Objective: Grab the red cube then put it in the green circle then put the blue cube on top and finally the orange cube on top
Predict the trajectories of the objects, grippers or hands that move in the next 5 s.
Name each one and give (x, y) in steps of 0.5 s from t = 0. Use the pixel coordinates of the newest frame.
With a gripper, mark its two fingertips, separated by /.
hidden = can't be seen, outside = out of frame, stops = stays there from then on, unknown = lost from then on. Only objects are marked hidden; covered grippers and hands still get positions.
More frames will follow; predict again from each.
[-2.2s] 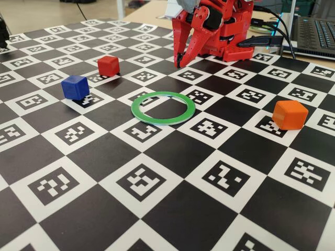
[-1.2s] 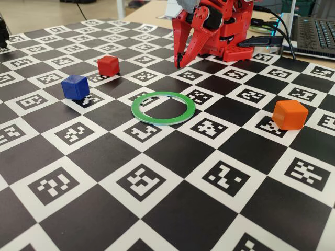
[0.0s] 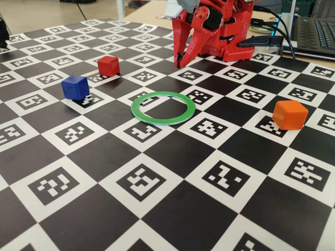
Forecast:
red robot gripper: (181, 66)/(177, 67) (183, 67)/(179, 67) (179, 45)/(176, 45) outside outside outside (85, 44)/(118, 38) (89, 66)/(120, 58) (88, 73)/(118, 64) (91, 76)/(116, 65) (103, 76)/(117, 66)

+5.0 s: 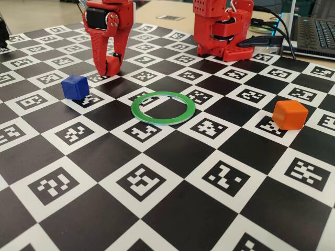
red cube: (109, 66) (116, 64) (124, 39) (136, 16) (160, 27) (160, 62) (161, 88) (162, 96) stops
red robot gripper: (103, 76)/(117, 66) (110, 74)/(121, 64) (116, 50)/(130, 39) (126, 27)/(145, 15) (146, 39)/(169, 26) (148, 74)/(169, 61) (151, 99)/(170, 85) (152, 108)/(171, 93) (152, 109)/(171, 95) (150, 111)/(171, 95) (147, 111)/(173, 94)

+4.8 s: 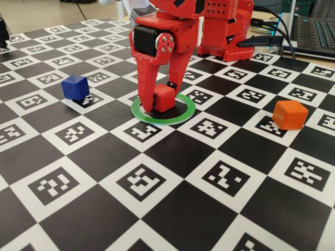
blue cube: (75, 88) (75, 88) (75, 88) (75, 88) (75, 88) (75, 88) (74, 88) (74, 88) (76, 87) (83, 83) (82, 35)
red robot gripper: (149, 111)/(172, 96) (144, 110)/(174, 92) (100, 58)/(151, 49) (74, 69)/(127, 60) (48, 80)/(103, 70) (33, 92)/(88, 80) (35, 102)/(85, 87) (40, 105)/(83, 88) (52, 104)/(85, 87) (69, 97)/(90, 83) (66, 47)/(91, 34)

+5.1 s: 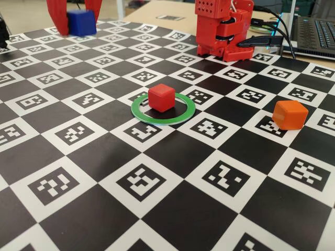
blue cube: (81, 23) (130, 10) (163, 43) (163, 60) (161, 69) (162, 75) (164, 79) stops
red robot gripper: (65, 35)/(91, 22) (111, 23)/(140, 11) (148, 57)/(173, 41) (148, 72)/(172, 58) (145, 81)/(170, 68) (147, 87)/(171, 74) (148, 91)/(172, 77) (146, 86)/(174, 73) (143, 51)/(183, 46) (264, 39)/(254, 35) (313, 90)/(280, 70)

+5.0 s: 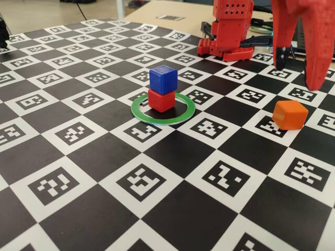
orange cube: (290, 115) (290, 115) (290, 115) (290, 115) (290, 115) (292, 106) (243, 59) (169, 12) (160, 21) (165, 40) (165, 48)
red robot gripper: (313, 90)/(280, 70) (297, 128)/(270, 99) (303, 136)/(276, 105) (309, 143)/(282, 110) (304, 142)/(285, 113) (298, 125)/(287, 104) (245, 78)/(241, 59) (156, 27)/(178, 13) (146, 35)/(170, 22) (152, 54)/(176, 41) (153, 62)/(175, 49)

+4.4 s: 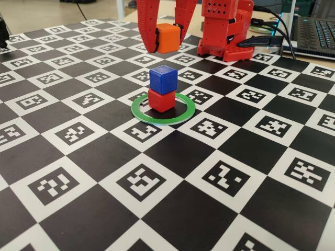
orange cube: (165, 38) (165, 47) (165, 55) (164, 59) stops
red robot gripper: (152, 53)/(176, 40) (153, 61)/(175, 48) (153, 69)/(175, 55) (153, 72)/(175, 59) (135, 60)/(178, 50) outside outside (160, 53)/(158, 53) (177, 63)/(174, 64) (182, 66)/(178, 67) (183, 67)/(178, 67)

